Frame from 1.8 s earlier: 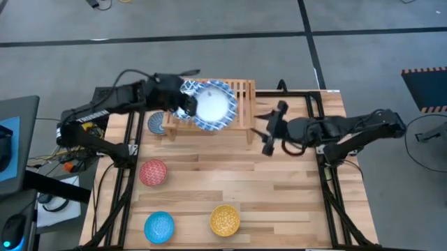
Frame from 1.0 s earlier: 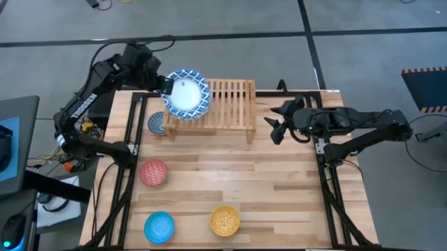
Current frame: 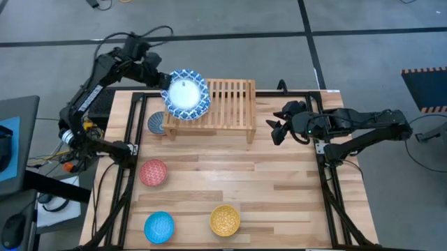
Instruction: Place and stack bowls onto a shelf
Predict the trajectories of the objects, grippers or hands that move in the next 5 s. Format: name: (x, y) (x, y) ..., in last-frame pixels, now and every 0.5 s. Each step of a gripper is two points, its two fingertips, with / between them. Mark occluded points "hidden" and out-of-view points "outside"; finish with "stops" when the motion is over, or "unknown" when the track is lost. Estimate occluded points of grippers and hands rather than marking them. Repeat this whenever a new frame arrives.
blue and white patterned dish: (185, 93) (193, 98) (193, 99) (194, 99) (194, 100) (194, 100) (194, 99) (195, 98) (195, 97) (196, 93) (196, 88)
robot's left gripper: (170, 83)/(170, 83) (180, 88)/(180, 88) (176, 82)/(181, 83) (173, 80)/(180, 83) (175, 73)/(182, 76) (188, 79)/(193, 85) (192, 123)/(194, 128) (192, 154)/(195, 158) (187, 161)/(191, 165) (172, 148)/(175, 152) (172, 139)/(176, 143)
robot's right gripper: (266, 122)/(273, 115) (266, 126)/(272, 120) (266, 122)/(273, 116) (264, 111)/(271, 106) (259, 120)/(265, 116) (244, 126)/(246, 119) (240, 136)/(240, 130) (234, 165)/(236, 158) (236, 159)/(239, 152) (239, 147)/(244, 141) (237, 165)/(241, 159)

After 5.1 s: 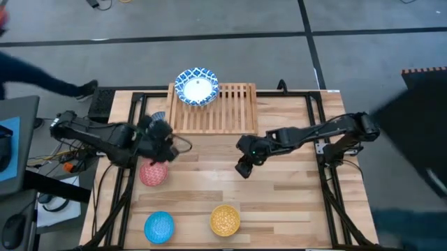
yellow bowl: (225, 220) (225, 220) (225, 220) (225, 220) (225, 220) (225, 220) (227, 218) (229, 214) (234, 180) (241, 125) (242, 100)
robot's left gripper: (172, 129)/(176, 134) (195, 89)/(197, 96) (192, 93)/(194, 97) (187, 84)/(189, 87) (184, 113)/(185, 117) (175, 126)/(176, 129) (171, 134)/(172, 137) (169, 132)/(171, 135) (168, 131)/(170, 134) (166, 118)/(168, 120) (165, 125)/(167, 127)
robot's right gripper: (235, 167)/(240, 161) (233, 175)/(238, 170) (235, 178)/(240, 173) (236, 176)/(240, 170) (229, 199)/(233, 193) (230, 211)/(232, 204) (233, 208)/(235, 202) (233, 204)/(233, 203) (235, 176)/(235, 176) (247, 109)/(248, 108) (252, 96)/(253, 95)

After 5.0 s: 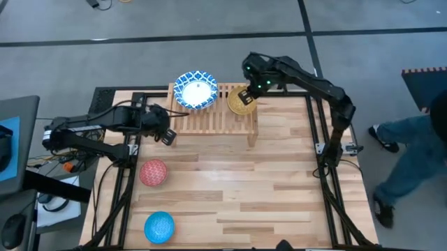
wooden slatted shelf: (211, 111) (212, 110) (212, 110) (212, 110) (216, 109) (220, 109) stops
robot's left gripper: (165, 125)/(167, 127) (169, 126)/(172, 128) (174, 122)/(176, 124) (160, 116)/(163, 118) (167, 121)/(169, 123) (158, 119)/(161, 120) (153, 123)/(157, 128) (158, 126)/(161, 131) (152, 119)/(158, 121) (144, 117)/(151, 117) (147, 128)/(152, 128)
robot's right gripper: (252, 96)/(253, 95) (247, 98)/(252, 95) (246, 81)/(254, 77) (250, 80)/(258, 76) (251, 83)/(258, 79) (252, 85)/(259, 80) (254, 86)/(261, 81) (255, 86)/(262, 80) (255, 84)/(262, 77) (258, 82)/(264, 76) (259, 83)/(265, 77)

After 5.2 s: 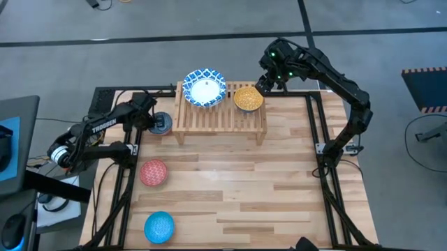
gray-blue striped bowl: (159, 123) (155, 118) (158, 102) (180, 93) (215, 94) (224, 96) (229, 98) (231, 98) (240, 94) (249, 92) (248, 98)
robot's left gripper: (150, 127)/(152, 127) (144, 122)/(144, 122) (143, 99)/(143, 99) (173, 83)/(173, 83) (205, 78)/(205, 78) (219, 82)/(219, 82) (223, 86)/(224, 87) (223, 86)/(224, 86) (217, 78)/(222, 83) (204, 92)/(209, 99) (191, 98)/(197, 104)
robot's right gripper: (259, 83)/(265, 77) (257, 86)/(264, 80) (237, 91)/(243, 85) (220, 88)/(226, 80) (221, 92)/(226, 81) (234, 98)/(238, 87) (237, 90)/(241, 81) (237, 82)/(239, 77) (246, 79)/(247, 77) (253, 88)/(254, 87) (249, 89)/(253, 85)

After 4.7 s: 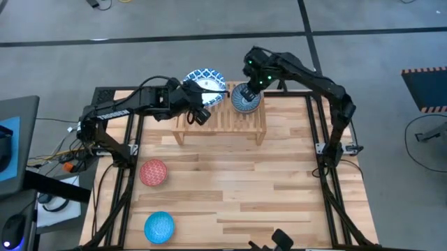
red patterned bowl: (153, 172) (153, 172) (153, 172) (153, 172) (153, 172) (153, 172) (153, 172) (153, 172) (157, 173) (171, 155) (190, 122)
robot's left gripper: (197, 93)/(203, 99) (186, 101)/(191, 107) (203, 94)/(203, 102) (202, 104)/(202, 109) (196, 98)/(197, 103) (166, 121)/(168, 125) (151, 155)/(154, 157) (152, 157)/(156, 164) (154, 164)/(155, 165) (167, 152)/(167, 152) (181, 110)/(181, 110)
robot's right gripper: (250, 90)/(251, 89) (248, 87)/(254, 82) (241, 76)/(248, 71) (252, 77)/(258, 71) (251, 76)/(257, 70) (255, 86)/(260, 80) (253, 91)/(259, 85) (254, 93)/(260, 87) (253, 94)/(259, 88) (242, 101)/(247, 95) (231, 95)/(237, 87)

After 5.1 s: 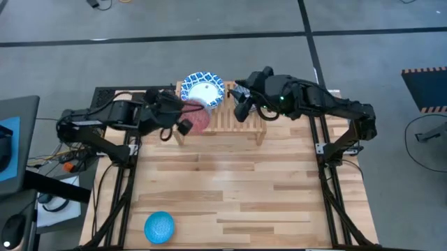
red patterned bowl: (194, 116) (212, 88) (217, 84) (218, 81) (222, 77) (229, 74) (234, 76) (240, 82) (246, 89) (249, 94) (249, 97)
robot's left gripper: (185, 102)/(185, 102) (199, 73)/(199, 73) (207, 68)/(207, 68) (206, 64)/(206, 64) (209, 61)/(209, 62) (215, 66)/(216, 67) (218, 66)/(220, 67) (207, 59)/(213, 63) (201, 67)/(207, 71) (200, 70)/(205, 74) (200, 73)/(205, 77)
robot's right gripper: (230, 91)/(236, 83) (231, 80)/(240, 71) (235, 74)/(243, 66) (230, 77)/(238, 67) (234, 78)/(241, 68) (241, 64)/(247, 58) (246, 58)/(247, 57) (248, 66)/(249, 65) (256, 78)/(256, 77) (252, 86)/(253, 84) (252, 90)/(253, 88)

